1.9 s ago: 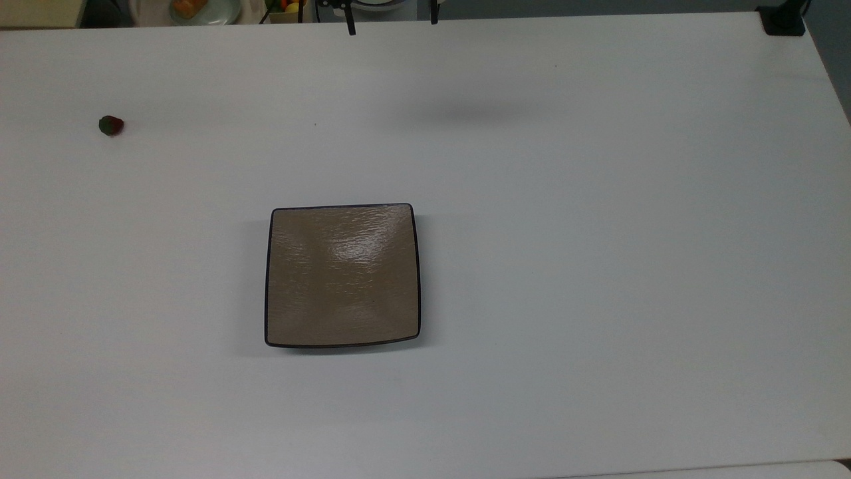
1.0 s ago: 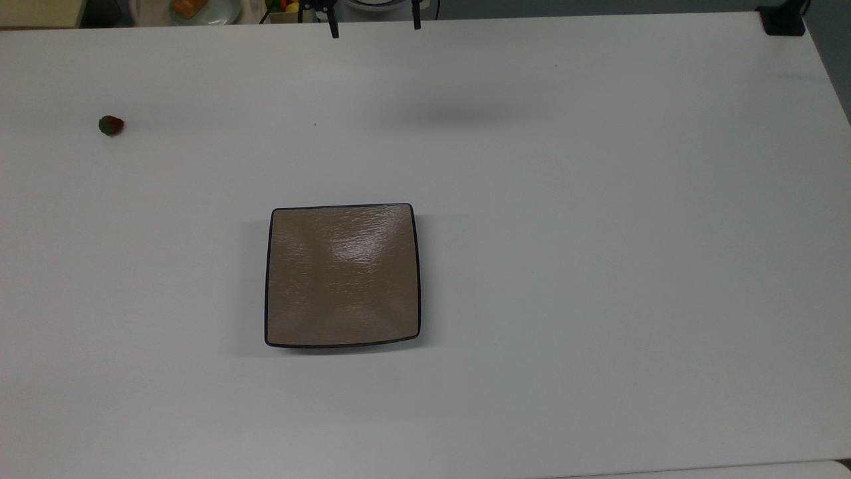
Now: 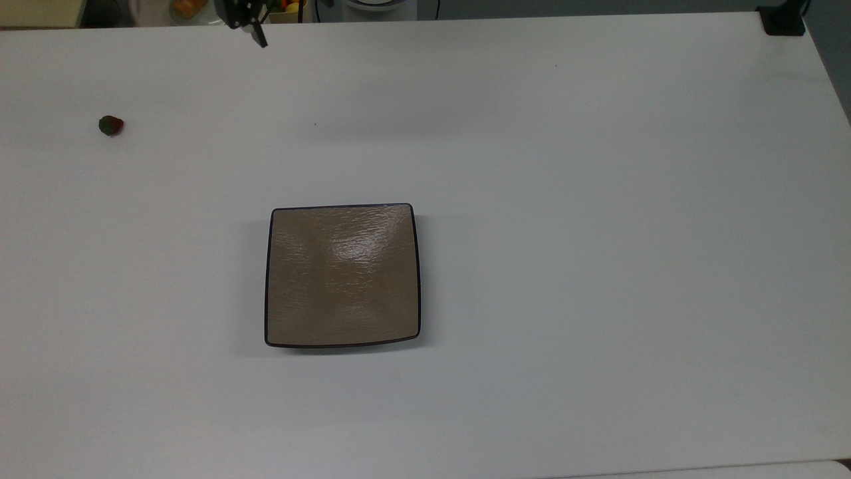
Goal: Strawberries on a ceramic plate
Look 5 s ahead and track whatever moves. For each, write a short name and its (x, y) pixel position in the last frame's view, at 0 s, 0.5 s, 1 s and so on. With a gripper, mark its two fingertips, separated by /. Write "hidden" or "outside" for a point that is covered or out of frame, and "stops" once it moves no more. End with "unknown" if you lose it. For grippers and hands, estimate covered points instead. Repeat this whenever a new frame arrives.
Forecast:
red strawberry: (112, 125) (112, 125) (112, 125) (112, 125) (112, 125) (112, 125) (112, 125) (112, 124) (108, 123) (104, 116) (117, 89)
gripper: (264, 41)/(325, 5) (196, 38)/(259, 4) (137, 65)/(198, 33) (118, 99)/(173, 66) (97, 112)/(146, 78) (88, 129)/(133, 96) (99, 133)/(136, 104) (106, 131)/(120, 120) (105, 130)/(118, 120) (92, 126)/(106, 116) (97, 97)/(114, 87)

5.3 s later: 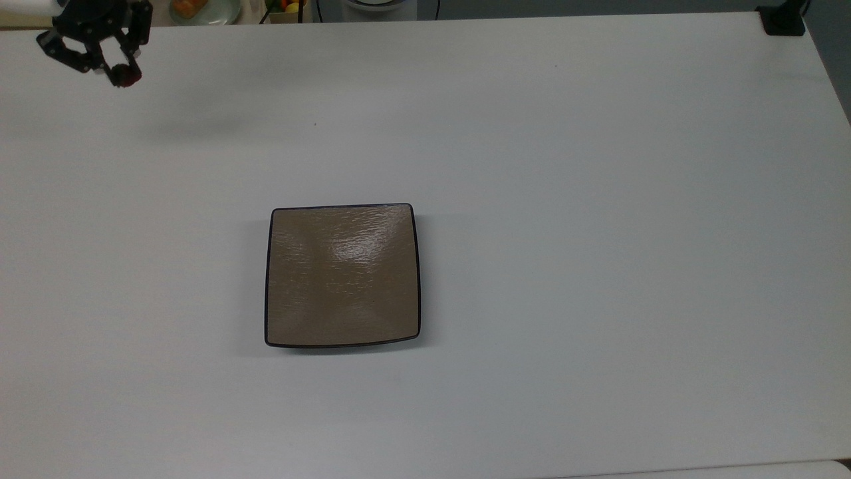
red strawberry: (124, 75) (182, 68) (261, 95) (305, 157) (321, 226) (339, 270) (329, 284) (334, 285) (342, 283) stops
gripper: (115, 81)/(134, 72) (162, 66)/(183, 59) (253, 90)/(275, 85) (295, 159)/(317, 156) (309, 231)/(330, 228) (328, 274)/(348, 271) (326, 281)/(361, 274) (308, 274)/(373, 262) (306, 160)/(377, 147) (293, 33)/(369, 28) (323, 8)/(398, 4)

